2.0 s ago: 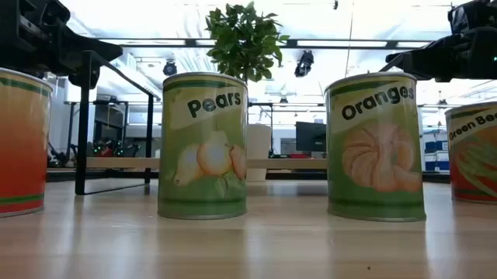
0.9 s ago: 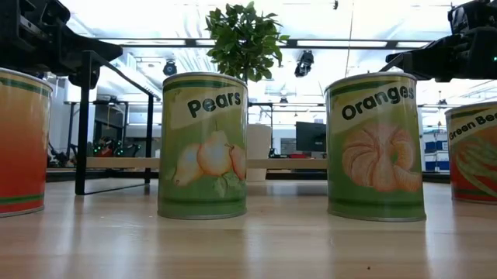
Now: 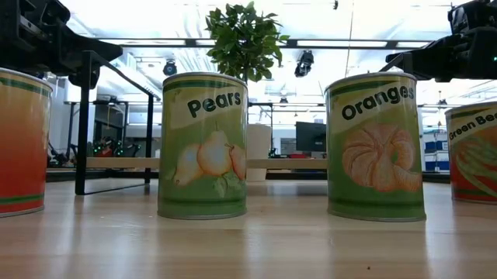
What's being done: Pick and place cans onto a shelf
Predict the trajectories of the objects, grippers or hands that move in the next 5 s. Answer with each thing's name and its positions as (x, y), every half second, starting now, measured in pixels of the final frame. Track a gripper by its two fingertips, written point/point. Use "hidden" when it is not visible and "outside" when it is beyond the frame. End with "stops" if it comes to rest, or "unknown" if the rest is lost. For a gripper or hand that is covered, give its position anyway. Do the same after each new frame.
robot's left gripper: (121, 51)/(121, 51) (121, 51)/(121, 51) (120, 27)/(119, 27) outside outside outside outside outside outside outside outside
robot's right gripper: (382, 71)/(382, 71) (382, 71)/(382, 71) (382, 70)/(382, 71) (386, 45)/(386, 46) (382, 17)/(382, 18) outside outside outside outside outside outside

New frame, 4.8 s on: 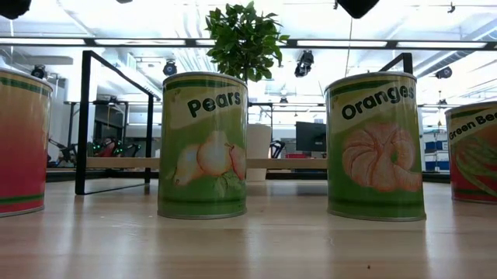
green Oranges can: (375, 146) (375, 146) (375, 146) (375, 146) (375, 146) (375, 146) (375, 146) (368, 141) (332, 114) (296, 86) (265, 78)
robot's right gripper: outside (376, 14)/(375, 15) (357, 40)/(350, 45) (367, 9)/(324, 46) (399, 45)/(355, 72) (411, 55)/(370, 82) (416, 67)/(372, 94) (400, 93)/(361, 111) (403, 85)/(370, 105) (340, 17)/(323, 47) (258, 53)/(255, 66)

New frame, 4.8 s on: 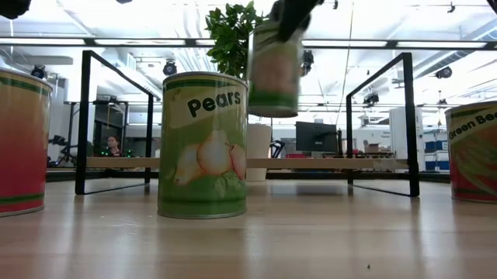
green Oranges can: (275, 70) (251, 90) (237, 107) (238, 119) (238, 120) (238, 120) (226, 120) (204, 120) (183, 119) (173, 119) (166, 119)
robot's right gripper: (281, 43)/(275, 59) (247, 70)/(245, 81) (244, 84)/(243, 93) (246, 96)/(245, 103) (243, 64)/(242, 77) (277, 63)/(272, 68) (284, 97)/(284, 97) (239, 101)/(239, 101) (234, 105)/(234, 105) (198, 103)/(198, 103) (224, 59)/(224, 59)

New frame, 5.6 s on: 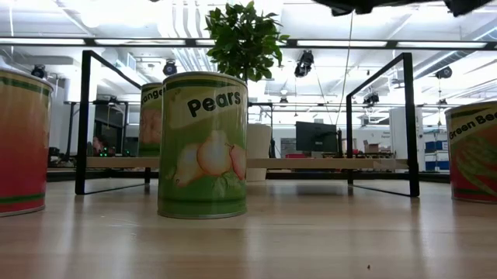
green Oranges can: (163, 119) (163, 119) (163, 119) (162, 120) (155, 119) (146, 118) stops
robot's left gripper: outside (183, 17)/(183, 17) (187, 52)/(187, 52) (168, 96)/(168, 96) (164, 94)/(164, 94) (153, 93)/(153, 93) (157, 88)/(157, 88) (214, 6)/(214, 6) outside outside outside

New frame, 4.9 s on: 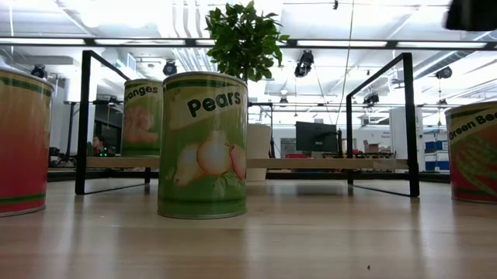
red Green Beans can: (486, 153) (486, 153) (486, 153) (486, 153) (486, 153) (485, 150) (473, 99) (405, 72) (305, 82) (225, 93) (226, 111)
robot's right gripper: (483, 27)/(483, 27) outside (493, 56)/(495, 66) (488, 76)/(487, 83) (493, 101)/(492, 109) (492, 118)/(492, 126) (492, 53)/(480, 83) outside/(397, 28) (279, 25)/(278, 48) (231, 79)/(236, 85) (230, 94)/(235, 98)

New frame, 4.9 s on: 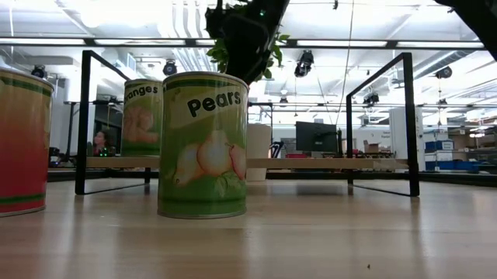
red Green Beans can: (225, 109) (228, 119) hidden hidden hidden hidden hidden hidden hidden hidden hidden
robot's right gripper: (230, 94)/(235, 97) (229, 104)/(233, 107) (227, 95)/(232, 100) (254, 68)/(255, 74) (261, 116)/(260, 116) (214, 101)/(214, 100) (210, 108)/(210, 108) (201, 104)/(201, 104) (181, 77)/(181, 77) (168, 82)/(168, 82) (171, 89)/(171, 89)

